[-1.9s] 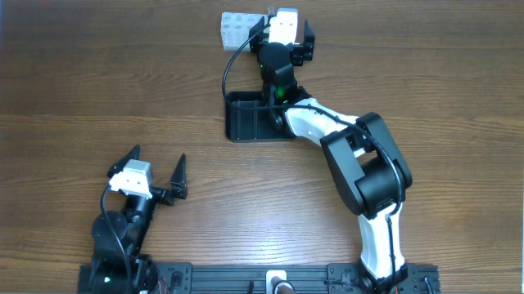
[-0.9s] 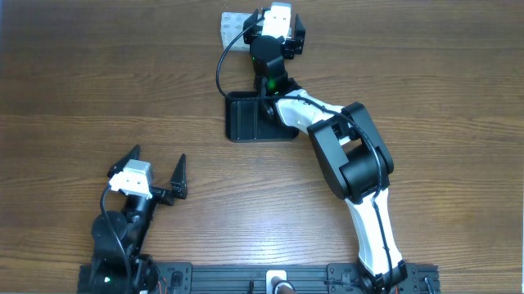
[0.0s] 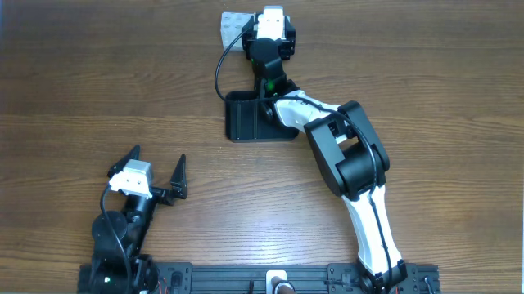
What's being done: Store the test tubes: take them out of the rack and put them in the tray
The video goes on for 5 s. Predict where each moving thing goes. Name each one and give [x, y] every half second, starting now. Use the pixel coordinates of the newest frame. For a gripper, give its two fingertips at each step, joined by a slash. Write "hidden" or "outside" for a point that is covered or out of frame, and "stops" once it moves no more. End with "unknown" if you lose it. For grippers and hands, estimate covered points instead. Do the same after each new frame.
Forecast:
right gripper: [255, 15]/[287, 17] [251, 16]/[282, 17] [253, 16]/[280, 17] [256, 16]/[278, 17] [259, 17]/[274, 17] [262, 17]/[272, 18] [265, 17]/[271, 18] [265, 17]/[271, 18] [265, 17]/[271, 18] [265, 16]/[270, 17] [265, 12]/[270, 13]

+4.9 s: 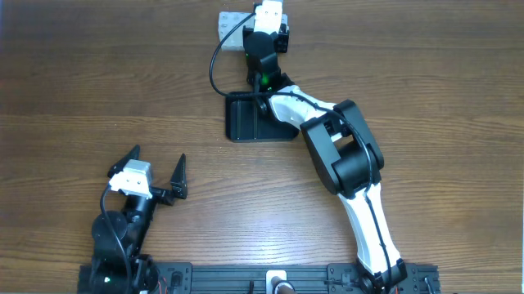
clear test tube: hidden hidden hidden hidden hidden [272, 117] [271, 119] [270, 121] [269, 123] [266, 123] [262, 122]
right gripper: [265, 14]/[271, 15] [262, 7]/[268, 7] [269, 24]/[274, 24] [270, 51]/[276, 52] [272, 77]/[278, 79] [274, 104]/[280, 106] [273, 105]/[281, 109] [271, 106]/[282, 111] [269, 108]/[282, 114] [266, 74]/[286, 78] [262, 41]/[289, 43]

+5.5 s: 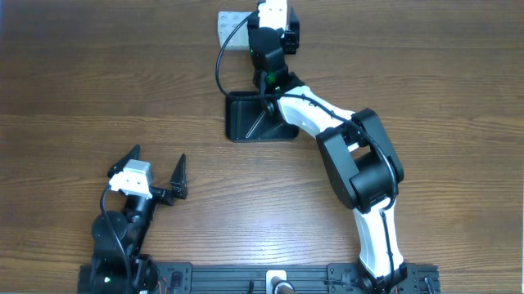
right gripper: [258, 7]/[292, 8] [257, 6]/[291, 7] [256, 4]/[290, 5] [255, 2]/[286, 3] [257, 5]/[280, 5] [260, 7]/[275, 7] [262, 7]/[273, 8] [264, 8]/[271, 8] [264, 8]/[270, 8] [264, 7]/[270, 7] [264, 2]/[269, 2]

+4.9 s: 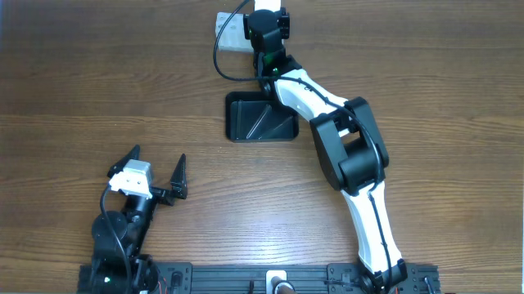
clear test tube: hidden hidden hidden [278, 100] [278, 114] [277, 118] [274, 119] [270, 121] [265, 122] stops
right gripper: [264, 2]/[270, 2] [260, 0]/[265, 0] [271, 26]/[276, 26] [275, 76]/[281, 76] [276, 101]/[282, 102] [278, 106]/[283, 108] [276, 108]/[281, 110] [272, 108]/[284, 112] [268, 92]/[303, 98] [294, 102]/[338, 108] [328, 120]/[375, 126]

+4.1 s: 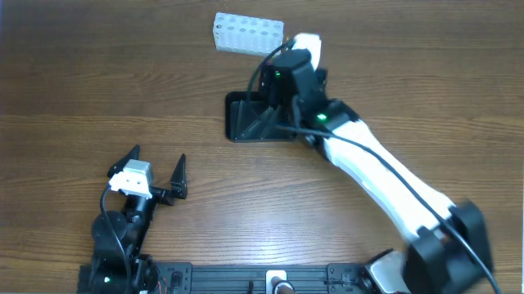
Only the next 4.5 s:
right gripper: [268, 88]/[308, 95] [301, 106]/[345, 112] [334, 124]/[383, 129] [368, 141]/[420, 146] [361, 145]/[412, 147] [355, 149]/[404, 148] stops

